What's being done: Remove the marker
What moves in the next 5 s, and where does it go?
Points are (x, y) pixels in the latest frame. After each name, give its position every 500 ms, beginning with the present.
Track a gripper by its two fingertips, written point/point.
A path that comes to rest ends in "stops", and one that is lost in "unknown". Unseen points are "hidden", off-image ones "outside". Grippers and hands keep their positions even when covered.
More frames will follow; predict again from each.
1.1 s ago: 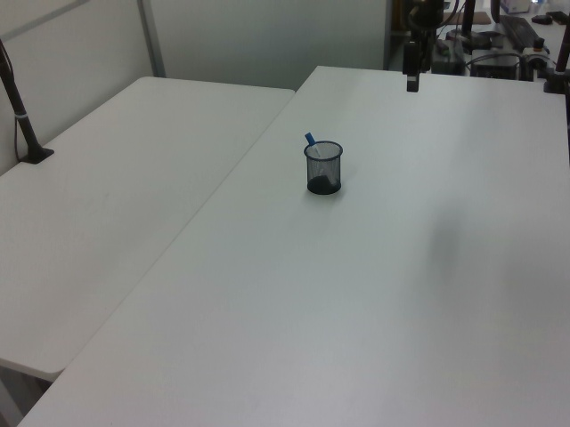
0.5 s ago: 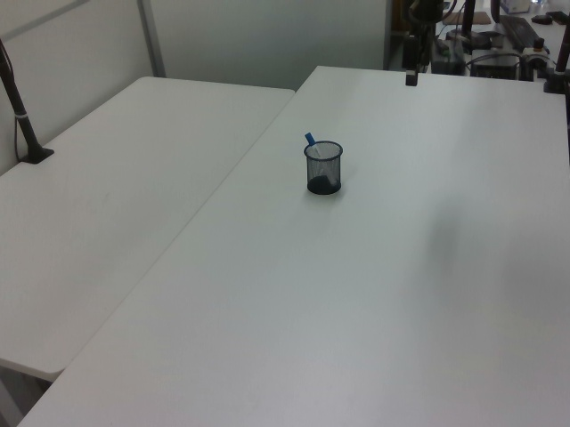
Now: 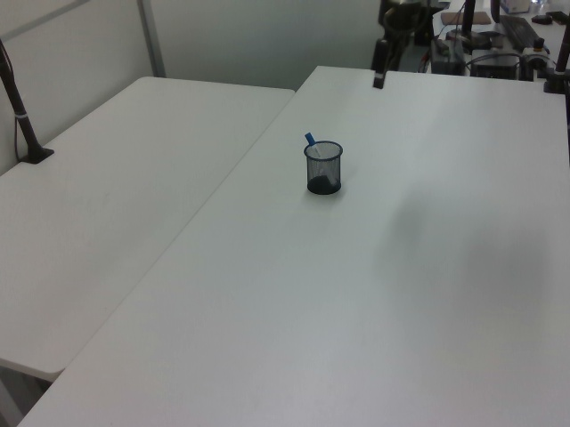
white marker with blue cap: (321, 160) (321, 160) (321, 160) (321, 160) (320, 159) (318, 138) (320, 128) (328, 157) (334, 201) (332, 211) (329, 217)
gripper: (390, 72)/(376, 89) (347, 98)/(329, 112) (326, 123)/(312, 134) (311, 135)/(298, 144) (305, 139)/(301, 142) (300, 120)/(296, 123) (307, 83)/(303, 86) (304, 133)/(301, 136) (308, 183)/(305, 187) (312, 177)/(302, 191) (335, 141)/(321, 161)

